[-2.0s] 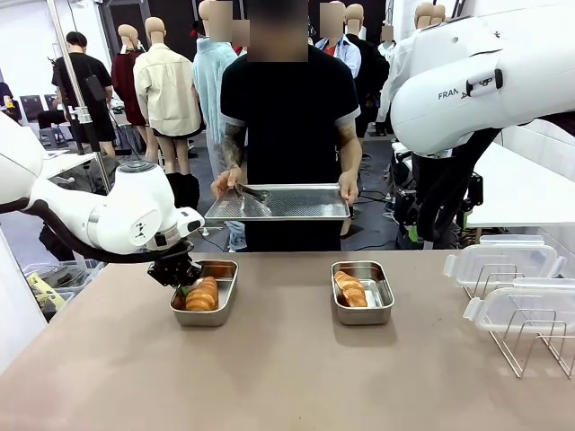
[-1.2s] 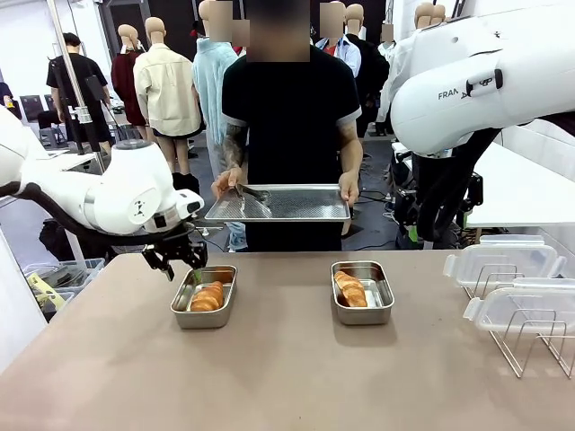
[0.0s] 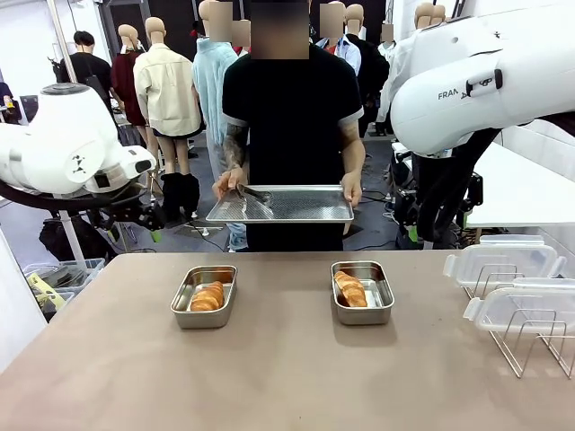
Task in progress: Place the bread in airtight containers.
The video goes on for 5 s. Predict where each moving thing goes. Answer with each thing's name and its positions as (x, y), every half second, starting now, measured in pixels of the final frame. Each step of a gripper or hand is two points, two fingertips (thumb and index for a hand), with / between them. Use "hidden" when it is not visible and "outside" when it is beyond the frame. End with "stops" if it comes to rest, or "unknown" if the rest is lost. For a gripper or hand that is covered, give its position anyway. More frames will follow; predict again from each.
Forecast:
flat metal tray: (281, 203) (281, 203) (287, 202) (339, 189) (424, 173) (478, 176) (497, 186) stops
metal tongs: (252, 196) (252, 196) (253, 195) (315, 186) (417, 173) (480, 176) (501, 188) stops
hand on the left: (233, 188)/(221, 198) (233, 188)/(221, 198) (235, 186)/(223, 197) (294, 177)/(286, 193) (389, 168)/(385, 183) (463, 174)/(465, 188) (500, 185)/(507, 200) (449, 205)/(450, 219) (328, 239)/(320, 251) (259, 251)/(254, 259) (232, 251)/(226, 260)
hand on the right: (348, 198)/(353, 206) (348, 198)/(353, 206) (350, 196)/(356, 203) (383, 177)/(389, 182) outside outside outside outside (405, 193)/(403, 200) (363, 245)/(368, 250) (336, 250)/(343, 258)
robot's left gripper: (160, 240)/(122, 239) (155, 241)/(118, 240) (157, 241)/(120, 240) (157, 241)/(120, 240) (151, 237)/(114, 234) (89, 238)/(49, 235) (98, 235)/(60, 230) stops

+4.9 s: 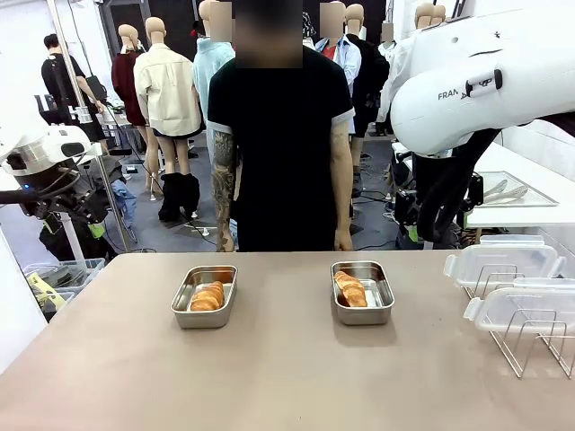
hand on the left: (232, 251)/(226, 260) (232, 251)/(226, 260) (237, 251)/(232, 260) (244, 251)/(238, 260) (251, 251)/(245, 260) stops
hand on the right: (337, 250)/(343, 258) (334, 250)/(340, 258) (338, 250)/(344, 259) (343, 250)/(349, 259) (348, 250)/(354, 259) stops
robot's right gripper: (461, 228)/(416, 238) (461, 228)/(416, 238) (481, 225)/(438, 243) (512, 223)/(480, 249) (512, 223)/(480, 249) (517, 222)/(491, 249) (532, 216)/(525, 245) (522, 224)/(536, 256) (504, 259)/(518, 292) (505, 272)/(519, 305) (519, 281)/(533, 314)

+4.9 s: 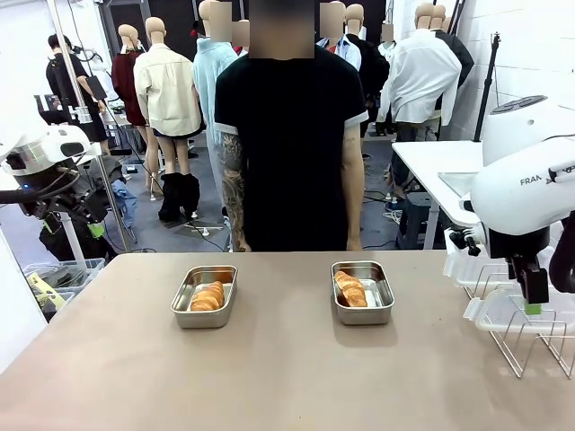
clear plastic lid: (532, 308) (532, 308) (532, 306) (531, 305) (531, 305) (527, 271) (494, 231) (454, 193) (423, 159) (428, 151) (427, 154)
hand on the left: (250, 251)/(243, 260) (250, 251)/(243, 260) (250, 251)/(243, 260) (250, 251)/(243, 260) (250, 251)/(243, 260) (250, 251)/(243, 260) (273, 224)/(269, 236) (303, 190)/(301, 206) (334, 161)/(333, 178) (367, 149)/(360, 167) (372, 150)/(366, 166)
hand on the right: (348, 251)/(353, 260) (349, 251)/(354, 260) (349, 251)/(355, 260) (349, 251)/(355, 260) (349, 251)/(355, 260) (349, 251)/(355, 260) (365, 235)/(370, 247) (385, 216)/(390, 232) (401, 196)/(406, 215) (404, 172)/(408, 200) (411, 167)/(408, 198)
robot's right gripper: (517, 280)/(531, 313) (520, 287)/(530, 311) (523, 298)/(526, 305) (523, 298)/(525, 302) (523, 298)/(525, 302) (526, 265)/(527, 268) (492, 181)/(492, 184) (431, 134)/(430, 136) (413, 143)/(412, 145) stops

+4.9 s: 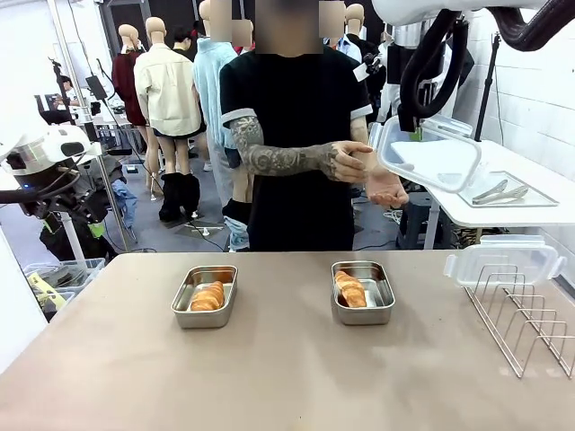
clear plastic lid: (428, 154) (424, 158) (419, 162) (411, 165) (353, 175) (306, 185) (294, 191) (298, 197) (328, 227) (358, 261) (362, 280)
hand on the left: (371, 149)/(365, 166) (375, 152)/(373, 164) (378, 155)/(382, 161) (372, 157)/(376, 163) (318, 159)/(323, 164) (272, 172)/(275, 189) (266, 180)/(264, 198) (276, 187)/(268, 201) (304, 218)/(293, 228) (331, 251)/(318, 259) (335, 270)/(320, 280)
hand on the right: (412, 167)/(408, 198) (405, 168)/(407, 196) (398, 169)/(407, 194) (393, 172)/(403, 197) (372, 158)/(379, 172) (328, 172)/(337, 186) (315, 182)/(324, 196) (320, 190)/(329, 203) (349, 221)/(365, 229) (377, 254)/(400, 260) (381, 274)/(402, 283)
robot's right gripper: (417, 139)/(415, 141) (411, 144)/(409, 145) (410, 140)/(406, 145) (433, 128)/(423, 143) (486, 152)/(496, 174) (507, 174)/(525, 195) (501, 196)/(517, 215) stops

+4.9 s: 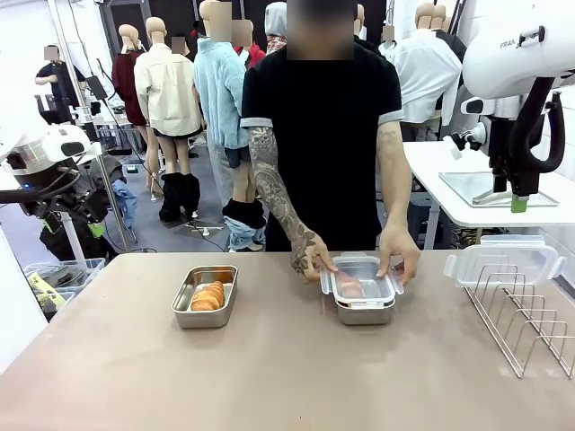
hand on the left: (335, 269)/(320, 278) (336, 271)/(323, 285) (337, 273)/(326, 293) (341, 268)/(331, 287) (347, 258)/(338, 273) (353, 249)/(344, 259) (247, 251)/(239, 260) (237, 249)/(231, 259) (231, 250)/(225, 260) (234, 250)/(228, 260) (245, 250)/(239, 260)
hand on the right: (381, 274)/(402, 282) (381, 275)/(400, 285) (382, 276)/(397, 289) (380, 276)/(396, 292) (376, 275)/(397, 295) (373, 275)/(398, 298) (362, 249)/(371, 258) (345, 249)/(352, 258) (333, 250)/(340, 260) (337, 250)/(343, 260) (343, 250)/(349, 260)
robot's right gripper: (500, 193)/(516, 212) (500, 193)/(516, 212) (500, 193)/(516, 212) (500, 193)/(516, 212) (500, 193)/(516, 212) (500, 193)/(516, 212) (498, 195)/(515, 214) (494, 212)/(511, 231) (490, 226)/(506, 245) (489, 234)/(505, 253) (487, 241)/(503, 258)

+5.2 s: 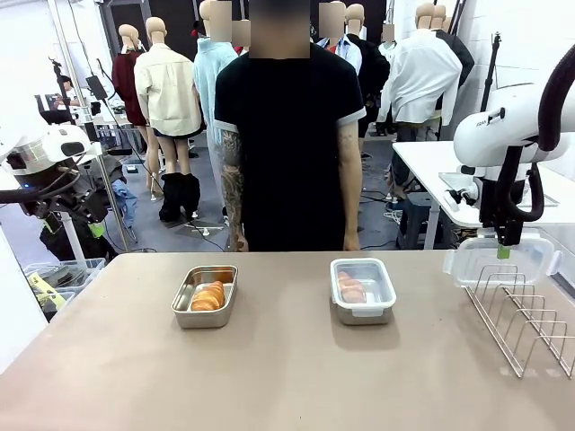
clear plastic lid: (503, 260) (500, 256) (500, 254) (499, 251) (492, 215) (462, 165) (435, 145) (424, 147) (420, 154) (411, 163) (341, 193)
hand on the left: (247, 250)/(241, 260) (247, 250)/(241, 260) (247, 250)/(241, 260) (247, 250)/(241, 260) (258, 247)/(249, 255) (302, 201)/(297, 214) (358, 160)/(360, 171) (388, 150)/(394, 156) (384, 154)/(390, 158) (376, 156)/(380, 162) (314, 168)/(322, 174)
hand on the right: (345, 250)/(351, 260) (345, 250)/(351, 260) (345, 250)/(351, 260) (346, 250)/(352, 260) (357, 250)/(365, 257) (397, 211)/(401, 226) (420, 167)/(425, 191) (418, 154)/(428, 178) (414, 165)/(423, 184) (401, 173)/(414, 197) (356, 169)/(368, 181)
robot's right gripper: (489, 243)/(502, 258) (491, 248)/(496, 253) (493, 249)/(494, 250) (493, 248)/(494, 250) (492, 214)/(493, 216) (459, 155)/(459, 157) (423, 137)/(423, 139) (419, 138)/(419, 140) (419, 137)/(421, 141) (437, 129)/(444, 145) (487, 157)/(501, 180)

